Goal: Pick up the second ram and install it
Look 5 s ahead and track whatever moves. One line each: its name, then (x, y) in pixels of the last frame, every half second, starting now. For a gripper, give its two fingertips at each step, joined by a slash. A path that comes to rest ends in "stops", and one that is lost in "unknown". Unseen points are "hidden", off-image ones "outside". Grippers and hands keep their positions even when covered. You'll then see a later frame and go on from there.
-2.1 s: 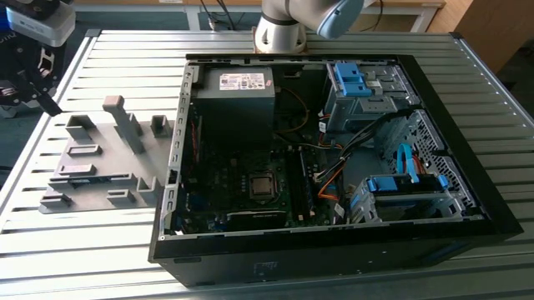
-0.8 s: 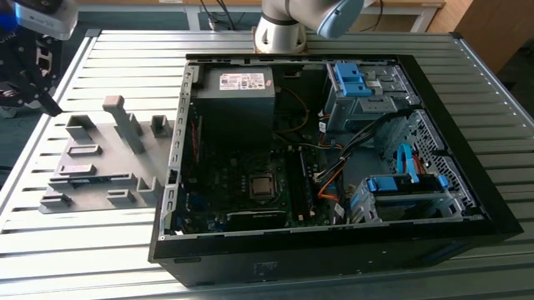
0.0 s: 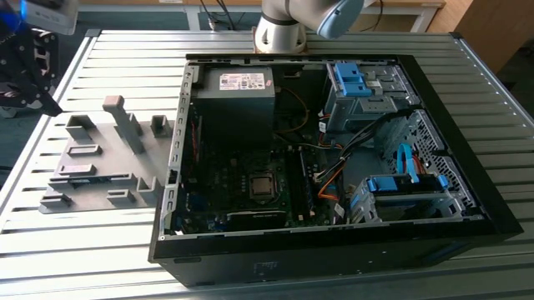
gripper: (56, 115)/(56, 115) (56, 115)/(56, 116) (56, 116)/(56, 116) (57, 116)/(57, 117) (57, 117)/(57, 118) (57, 118)/(57, 119) (57, 118)/(57, 119) (59, 116)/(56, 123) (61, 117)/(57, 124) (58, 117)/(54, 127) (56, 118)/(50, 130)

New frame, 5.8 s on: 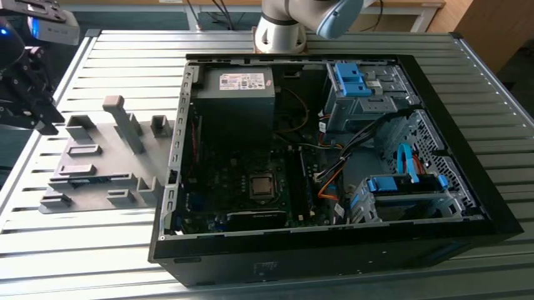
gripper: (59, 124)/(54, 135) (61, 127)/(56, 138) (61, 127)/(56, 138) (62, 127)/(56, 138) (62, 128)/(57, 139) (63, 129)/(58, 140) (65, 131)/(59, 142) stops

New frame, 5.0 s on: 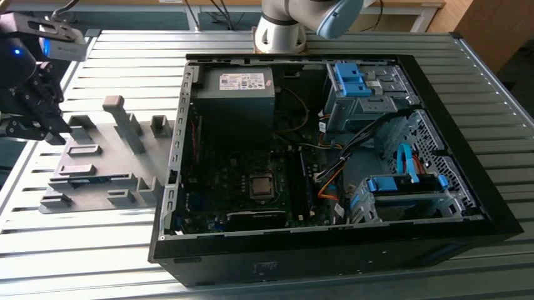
gripper: (66, 134)/(61, 145) (64, 135)/(59, 146) (64, 138)/(59, 149) (66, 141)/(62, 152) (68, 143)/(64, 154) (70, 146)/(65, 157) (72, 149)/(67, 160) (73, 153)/(69, 164) (75, 156)/(70, 167) (76, 159)/(72, 170) (77, 160)/(73, 171)

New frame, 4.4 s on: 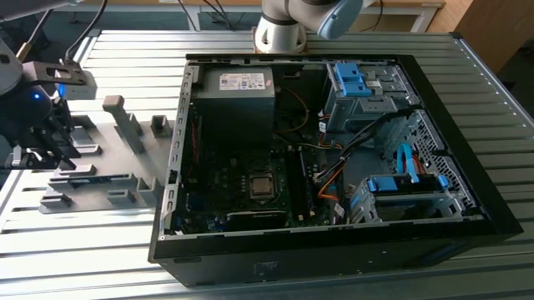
gripper: (76, 158)/(72, 169) (77, 160)/(73, 171) (78, 161)/(73, 171) (78, 161)/(73, 171) (78, 162)/(74, 173) (79, 164)/(75, 174) (81, 166)/(77, 177) (82, 167)/(78, 178) (83, 169)/(79, 179) (84, 170)/(81, 181) (86, 172)/(82, 182)

